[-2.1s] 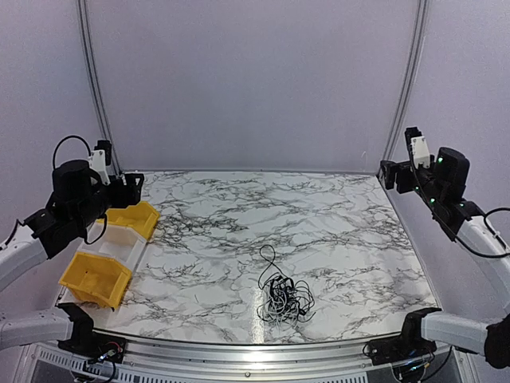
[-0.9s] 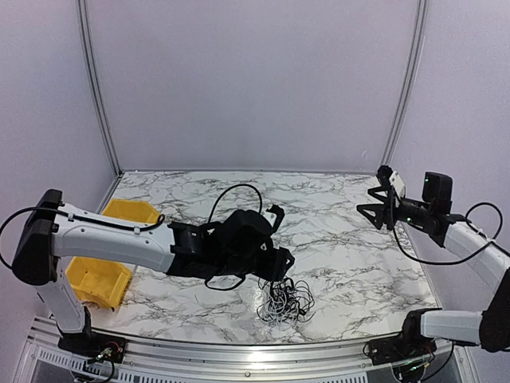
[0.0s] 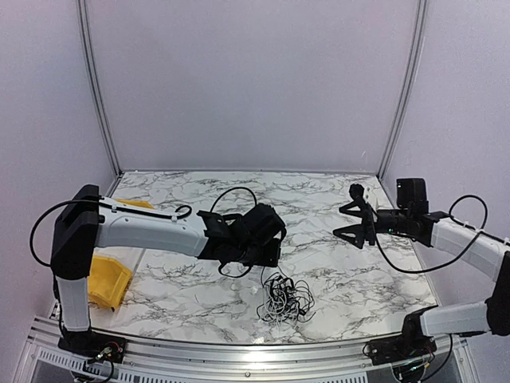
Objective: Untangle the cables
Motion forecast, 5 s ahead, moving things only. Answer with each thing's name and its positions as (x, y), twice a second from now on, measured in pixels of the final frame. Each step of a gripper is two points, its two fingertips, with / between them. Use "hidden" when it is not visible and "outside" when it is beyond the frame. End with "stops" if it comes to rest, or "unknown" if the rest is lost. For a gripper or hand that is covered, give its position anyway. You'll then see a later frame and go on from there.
short thin black cable: (274, 279) (267, 277) (262, 274) (225, 217) (171, 168) (172, 187) (224, 231) (259, 259) (264, 258) (265, 253) (269, 239)
long thin black cable: (291, 300) (291, 300) (291, 300) (292, 288) (301, 263) (311, 255) stops
black and white cable bundle: (285, 299) (285, 299) (285, 300) (287, 288) (297, 263) (308, 255) stops
robot's left gripper: (272, 254)/(272, 254) (253, 254)/(253, 254) (246, 253)/(246, 253) (203, 156)/(203, 156) (156, 106)/(156, 106) (161, 119)/(161, 119) (227, 215)/(227, 215) (265, 229)/(265, 229) (268, 228)/(268, 228) (250, 234)/(264, 244) (251, 264)/(266, 279)
robot's right gripper: (333, 232)/(340, 210) (296, 283)/(294, 255) (280, 298)/(278, 282) (280, 281)/(280, 273) (304, 257)/(308, 248) (323, 238)/(331, 221) (327, 231)/(334, 210) (282, 236)/(283, 213) (270, 246)/(268, 229) (270, 227)/(270, 227) (273, 203)/(273, 203)

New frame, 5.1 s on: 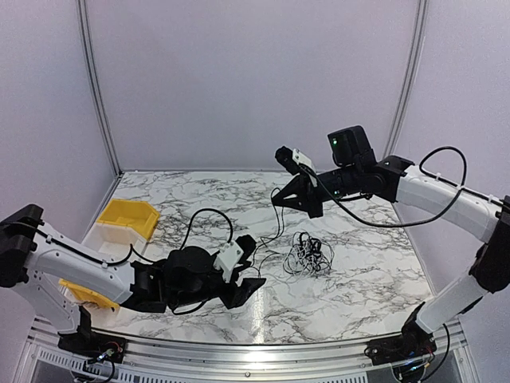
short thin black cable: (270, 235) (271, 231) (267, 222) (227, 213) (174, 202) (172, 192) (147, 189) (134, 185) (131, 188) (133, 208) (134, 208)
robot's left gripper: (251, 265)/(265, 282) (253, 259)/(260, 265) (229, 244)/(229, 244) (188, 196)/(188, 196) (165, 153)/(165, 153) (141, 148)/(141, 148) (121, 149)/(121, 149) (111, 124)/(111, 124) (107, 141)/(107, 141) (110, 174)/(110, 174) (109, 187)/(109, 187)
robot's right gripper: (274, 201)/(274, 201) (275, 198)/(275, 198) (313, 180)/(313, 180) (317, 199)/(324, 189) (324, 233)/(330, 217) (327, 227)/(334, 211) (327, 229)/(334, 213) (327, 229)/(334, 214) (327, 231)/(334, 215) (325, 236)/(332, 221) (325, 241)/(331, 226)

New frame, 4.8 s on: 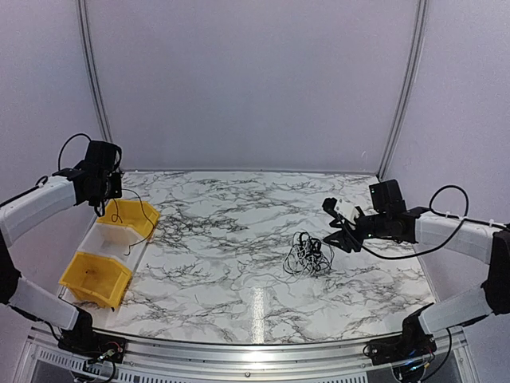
short thin black cable: (134, 217) (133, 189) (128, 170) (128, 181) (130, 201) (128, 207) (132, 211) (131, 212) (129, 212) stops
robot's left gripper: (106, 186)/(106, 186) (105, 132)/(105, 132) (104, 117)/(104, 117) (105, 143)/(105, 143) (103, 173)/(103, 173) (102, 189)/(102, 189) (118, 203)/(118, 203) (115, 211)/(115, 211) (111, 210)/(111, 210) (116, 211)/(123, 210) (90, 185)/(118, 178)

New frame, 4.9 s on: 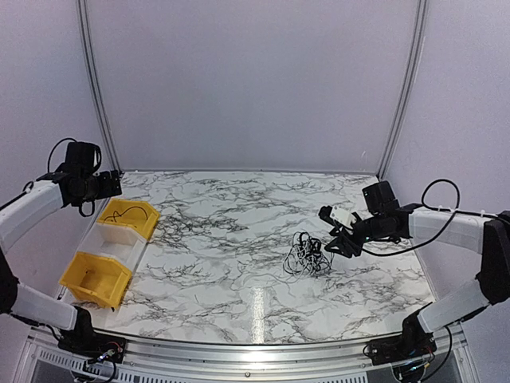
long thin black cable: (311, 255) (311, 255) (311, 255) (311, 255) (311, 252) (311, 244) (309, 240) (305, 239) (299, 231) (308, 207) (313, 194)
black and white cable bundle: (308, 255) (308, 255) (308, 255) (308, 255) (308, 254) (306, 252) (302, 252) (298, 254) (291, 258) (303, 262) (310, 266)
robot's left gripper: (92, 191)/(119, 185) (121, 176)/(152, 181) (113, 179)/(144, 181) (127, 183)/(152, 186) (132, 185)/(156, 190) (137, 187)/(160, 193) (207, 191)/(230, 196) (274, 218)/(293, 227) (280, 222)/(296, 226) (268, 238)/(282, 241) (238, 239)/(256, 242)
robot's right gripper: (326, 248)/(332, 234) (326, 229)/(332, 214) (322, 236)/(327, 227) (320, 239)/(325, 230) (320, 243)/(323, 236) (320, 243)/(320, 243) (312, 192)/(312, 191) (300, 206)/(300, 206) (304, 190)/(304, 190) (326, 111)/(326, 111) (311, 155)/(311, 155)

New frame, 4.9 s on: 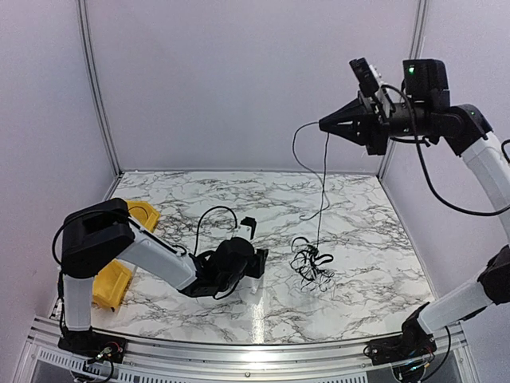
long thin black cable: (314, 189) (309, 211) (304, 232) (295, 245) (267, 231) (246, 225) (227, 203) (200, 164) (191, 157) (183, 155) (163, 136)
black and white cable bundle: (312, 265) (303, 271) (295, 277) (290, 281) (290, 281) (290, 281) (290, 281) (273, 275) (264, 277) (260, 279) (274, 274)
robot's left gripper: (251, 248)/(267, 251) (232, 219)/(254, 231) (271, 203)/(286, 220) (286, 211)/(286, 211) (229, 203)/(229, 203) (199, 197)/(199, 197) (180, 148)/(180, 148) (139, 70)/(139, 70) (135, 63)/(135, 63) (139, 75)/(139, 75) (118, 66)/(118, 66)
robot's right gripper: (320, 126)/(320, 126) (303, 198)/(303, 198) (300, 201)/(300, 201) (300, 207)/(300, 207) (293, 241)/(296, 229) (280, 269)/(283, 255) (284, 271)/(285, 266) (304, 256)/(305, 253) (295, 245)/(299, 233) (260, 283)/(261, 264) (252, 275)/(252, 271)

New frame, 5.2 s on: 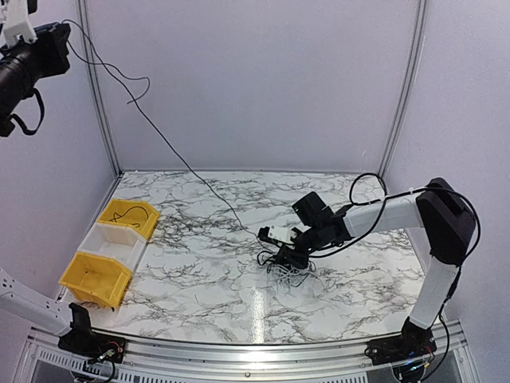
long thin black cable: (147, 118) (150, 127) (54, 117) (90, 140) (145, 140) (115, 163) (113, 195) (120, 234) (120, 242) (120, 243) (120, 247)
black and white cable bundle: (287, 269) (311, 259) (325, 255) stops
robot's left gripper: (70, 29)/(70, 28) (72, 32)/(72, 32) (32, 18)/(32, 18) (53, 36)/(53, 36) (84, 43)/(84, 43) (76, 63)/(76, 63) (74, 120)/(74, 120) (84, 179)/(84, 179) (90, 206)/(90, 206) (91, 209)/(91, 209) (98, 223)/(98, 223)
robot's right gripper: (277, 261)/(278, 259) (304, 253)/(309, 244) (322, 247)/(329, 238) (326, 217)/(335, 204) (323, 234)/(330, 220) (322, 236)/(328, 222) (322, 237)/(328, 224) (320, 246)/(325, 233) (317, 253)/(322, 240) (315, 256)/(319, 243) (314, 258)/(318, 244)

